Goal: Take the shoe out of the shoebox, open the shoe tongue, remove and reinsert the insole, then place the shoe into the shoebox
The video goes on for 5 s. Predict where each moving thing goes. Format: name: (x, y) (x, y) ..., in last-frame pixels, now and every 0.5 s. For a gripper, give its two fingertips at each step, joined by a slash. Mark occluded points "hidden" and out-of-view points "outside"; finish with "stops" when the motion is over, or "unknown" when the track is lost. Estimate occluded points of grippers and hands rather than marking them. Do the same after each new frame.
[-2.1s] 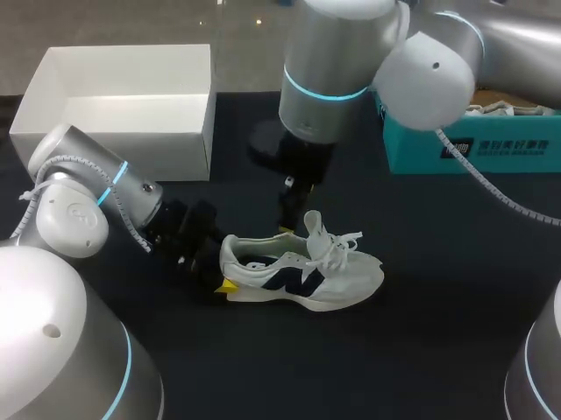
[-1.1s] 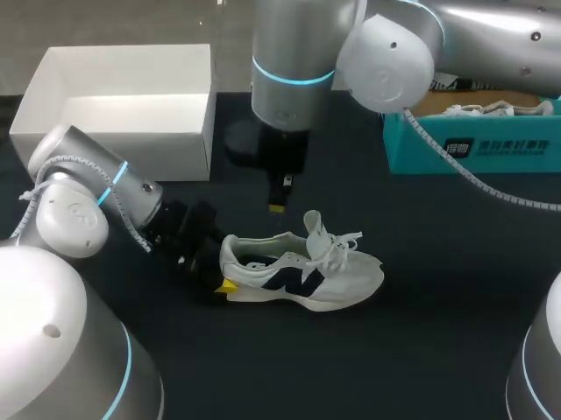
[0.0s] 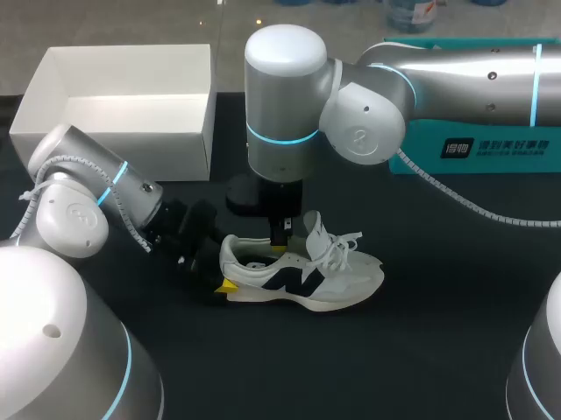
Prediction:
black insole: (302, 276) (302, 276) (302, 276) (302, 276) (302, 276) (302, 277) (302, 277) (302, 277) (303, 275) (303, 269) (299, 261)
robot's right gripper: (278, 249)/(278, 249) (278, 264)/(278, 264) (278, 264)/(278, 264) (288, 264)/(288, 264) (285, 265)/(285, 265) (284, 272)/(286, 260) (283, 278)/(285, 267) (283, 277)/(283, 276) (287, 267)/(287, 266) (291, 257)/(291, 257) (286, 241)/(287, 241)

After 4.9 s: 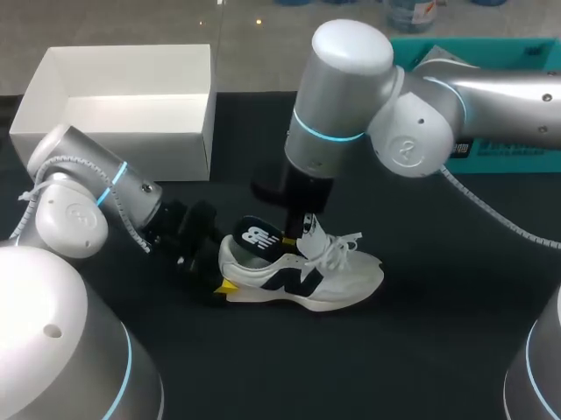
black insole: (301, 262) (293, 259) (294, 261) (291, 261) (284, 257) (281, 255) (281, 252) (274, 235) (266, 211) (264, 188) (262, 169)
robot's right gripper: (289, 243)/(289, 243) (278, 240)/(278, 239) (279, 249)/(280, 240) (278, 243)/(278, 243) (270, 237)/(270, 236) (269, 247)/(269, 236) (266, 240)/(266, 239) (266, 219)/(266, 218) (262, 194)/(261, 193) (261, 166)/(261, 165) (261, 149)/(261, 149)

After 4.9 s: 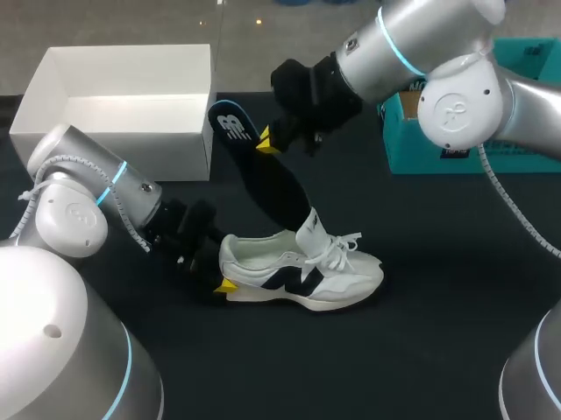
black insole: (262, 169) (263, 170) (267, 159) (277, 139) (302, 125) (327, 130) (340, 144) (357, 151) (371, 158) (380, 164) (386, 167)
robot's right gripper: (260, 148)/(260, 148) (261, 150)/(261, 149) (261, 149)/(261, 148) (278, 121)/(278, 120) (306, 106)/(306, 106) (335, 115)/(335, 115) (345, 127)/(345, 127) (355, 134)/(356, 134) (384, 139)/(385, 139) (390, 145)/(390, 145) (400, 150)/(400, 150)

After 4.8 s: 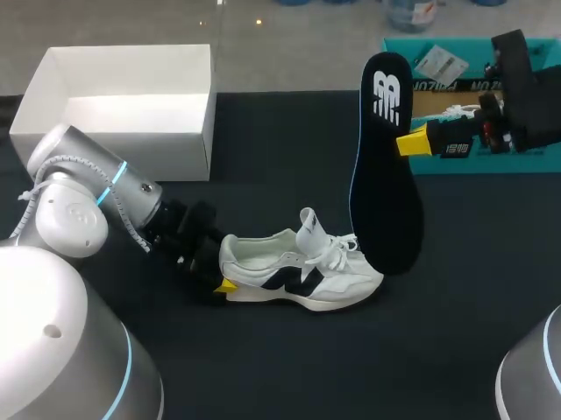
robot's left gripper: (243, 260)/(235, 289) (243, 260)/(235, 289) (243, 260)/(235, 289) (243, 259)/(235, 291) (237, 257)/(232, 290) (238, 257)/(233, 291) (235, 255)/(230, 290) (235, 247)/(230, 284) (239, 237)/(232, 274) stops

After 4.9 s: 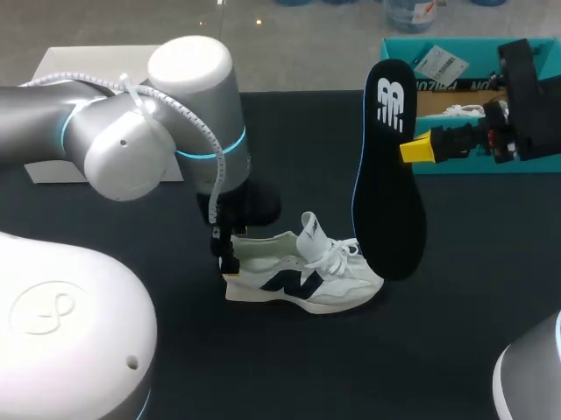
white sneaker: (302, 273) (302, 273) (302, 273) (302, 273) (302, 272) (302, 272) (300, 273) (297, 270) (291, 263) (280, 253) (276, 248)
robot's left gripper: (240, 236)/(235, 274) (241, 232)/(235, 271) (252, 220)/(246, 258) (282, 214)/(278, 252) (293, 222)/(291, 245) (292, 246)/(292, 248) (289, 247)/(289, 249) (288, 244)/(287, 246) (284, 232)/(282, 233) (278, 221)/(275, 222) (282, 220)/(279, 220)

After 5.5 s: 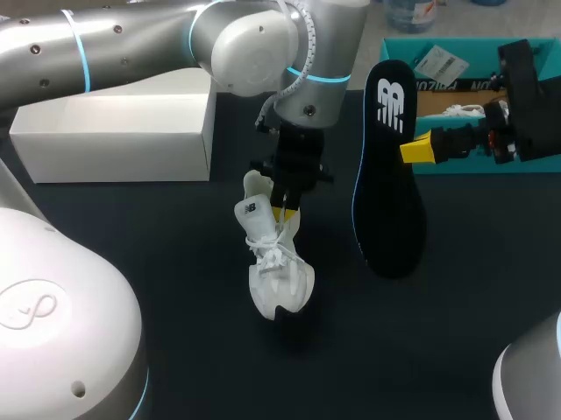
white sneaker: (275, 248) (288, 247) (304, 252) (304, 256) (304, 261) stops
black insole: (389, 171) (389, 171) (389, 171) (389, 171) (389, 171) (389, 171) (389, 171) (395, 163) (410, 141) (418, 126) (415, 116)
robot's left gripper: (282, 220)/(279, 220) (294, 221)/(291, 220) (307, 227)/(304, 226) (312, 241)/(310, 241) (325, 245)/(315, 241) (351, 205)/(305, 202) (343, 181)/(295, 184) (339, 181)/(293, 189) (351, 133)/(309, 159) (346, 104)/(318, 142) (351, 90)/(335, 130)
robot's right gripper: (403, 154)/(403, 154) (403, 154)/(403, 154) (403, 154)/(403, 154) (403, 154)/(403, 154) (403, 154)/(403, 154) (403, 155)/(403, 154) (403, 155)/(403, 154) (403, 155)/(403, 154) (430, 118)/(430, 118) (440, 102)/(440, 103) (432, 93)/(432, 93)

